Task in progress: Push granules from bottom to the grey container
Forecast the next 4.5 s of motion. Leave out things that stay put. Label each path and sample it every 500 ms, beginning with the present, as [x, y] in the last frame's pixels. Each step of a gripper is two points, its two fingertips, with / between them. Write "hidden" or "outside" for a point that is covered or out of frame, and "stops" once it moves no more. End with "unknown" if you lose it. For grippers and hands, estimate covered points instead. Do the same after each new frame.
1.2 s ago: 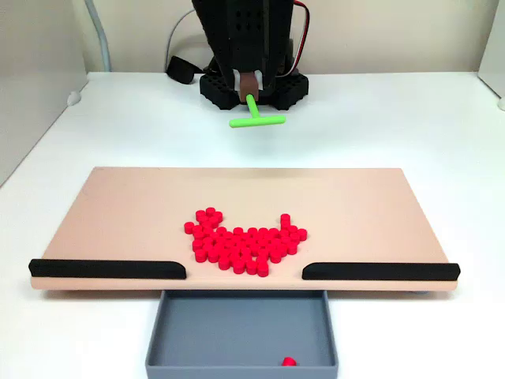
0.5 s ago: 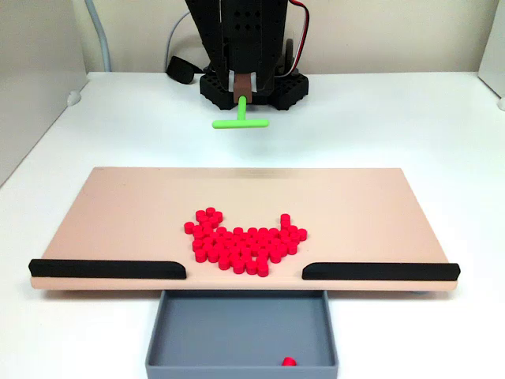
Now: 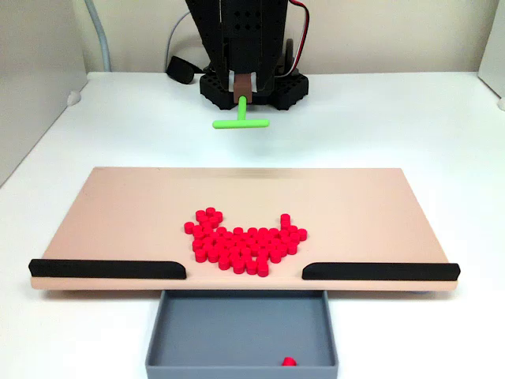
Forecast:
green T-shaped pusher with brown handle: [241, 103] [239, 105] [236, 106] [233, 107] [227, 125] [221, 149] [214, 175] [209, 195] [220, 173] [250, 99]
black robot gripper: [231, 89]/[255, 89] [229, 91]/[252, 91] [226, 92]/[250, 92] [223, 93]/[247, 93] [219, 109]/[242, 109] [212, 133]/[236, 133] [204, 159]/[230, 159] [199, 179]/[225, 180] [209, 158]/[236, 158] [240, 85]/[265, 86]

